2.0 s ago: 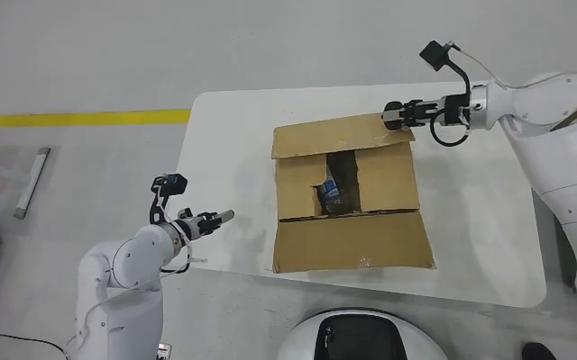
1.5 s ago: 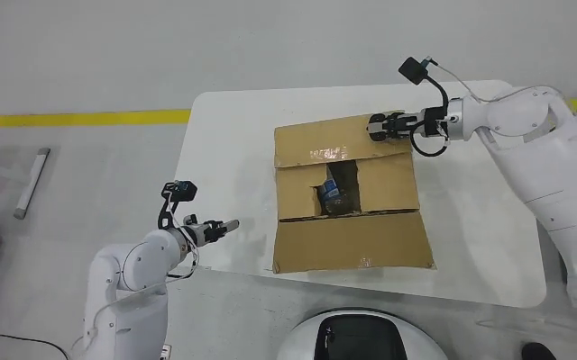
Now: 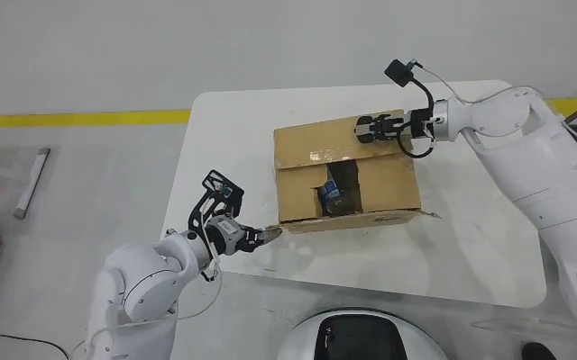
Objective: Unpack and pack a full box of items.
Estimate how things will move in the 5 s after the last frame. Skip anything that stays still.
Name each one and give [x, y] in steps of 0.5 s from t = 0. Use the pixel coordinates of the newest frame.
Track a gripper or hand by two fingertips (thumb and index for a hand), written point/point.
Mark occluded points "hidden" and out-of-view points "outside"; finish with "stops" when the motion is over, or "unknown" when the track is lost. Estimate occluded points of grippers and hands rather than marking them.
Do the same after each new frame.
robot's left gripper: [237, 200]/[282, 235] [237, 185]/[287, 204] [239, 188]/[288, 205] [237, 188]/[286, 206] [213, 176]/[267, 192] [212, 177]/[267, 196] [220, 174]/[272, 198] [226, 169]/[279, 190] [215, 162]/[271, 175] [222, 153]/[279, 167] [237, 139]/[295, 157]
robot's right gripper: [353, 132]/[354, 132] [356, 124]/[357, 124] [347, 147]/[347, 147] [343, 160]/[344, 160] [342, 163]/[342, 163] [342, 162]/[342, 162] [340, 162]/[340, 162] [337, 162]/[337, 162] [336, 161]/[336, 161] [335, 162]/[335, 162] [342, 158]/[342, 158]

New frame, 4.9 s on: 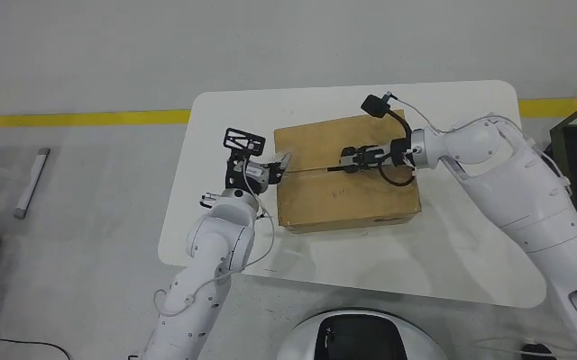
clear tape strip: [284, 161] [294, 164] [308, 168] [320, 169] [328, 168] [331, 167] [331, 167] [332, 167] [335, 165] [340, 162] [342, 162]
white VR controller: hidden hidden hidden hidden hidden hidden hidden hidden hidden [26, 121] [176, 20]
human hand: outside outside outside outside outside outside outside outside outside [25, 108]/[18, 124] [174, 10]/[164, 17]
robot's left gripper: [234, 140]/[293, 157] [249, 140]/[307, 161] [279, 139]/[335, 165] [304, 137]/[360, 167] [295, 134]/[355, 161] [223, 151]/[288, 163] [213, 156]/[278, 166] [214, 157]/[279, 168] [223, 156]/[287, 170] [242, 152]/[305, 169] [281, 143]/[310, 152]
robot's right gripper: [339, 163]/[339, 163] [375, 132]/[376, 132] [406, 139]/[407, 139] [431, 143]/[431, 143] [422, 140]/[422, 140] [375, 153]/[388, 154] [358, 160]/[369, 158] [360, 162]/[360, 162] [374, 147]/[374, 146] [382, 151]/[382, 150] [385, 154]/[385, 154]

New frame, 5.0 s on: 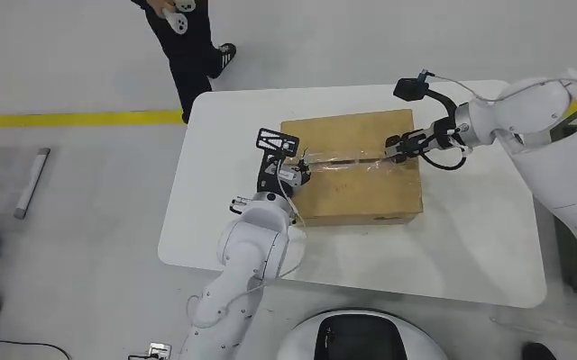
robot's left gripper: [281, 143]/[310, 152] [298, 149]/[298, 149] [299, 149]/[299, 150] [297, 149]/[298, 150] [295, 149]/[305, 152] [275, 144]/[325, 160] [268, 141]/[327, 160] [210, 152]/[273, 160] [199, 154]/[263, 160] [206, 152]/[269, 161] [210, 152]/[272, 162]
robot's right gripper: [385, 154]/[385, 154] [386, 155]/[386, 154] [395, 150]/[396, 150] [404, 149]/[404, 148] [410, 147]/[410, 147] [412, 147]/[413, 147] [414, 127]/[426, 123] [355, 118]/[355, 118] [336, 148]/[336, 148] [354, 150]/[355, 149] [373, 146]/[373, 146]

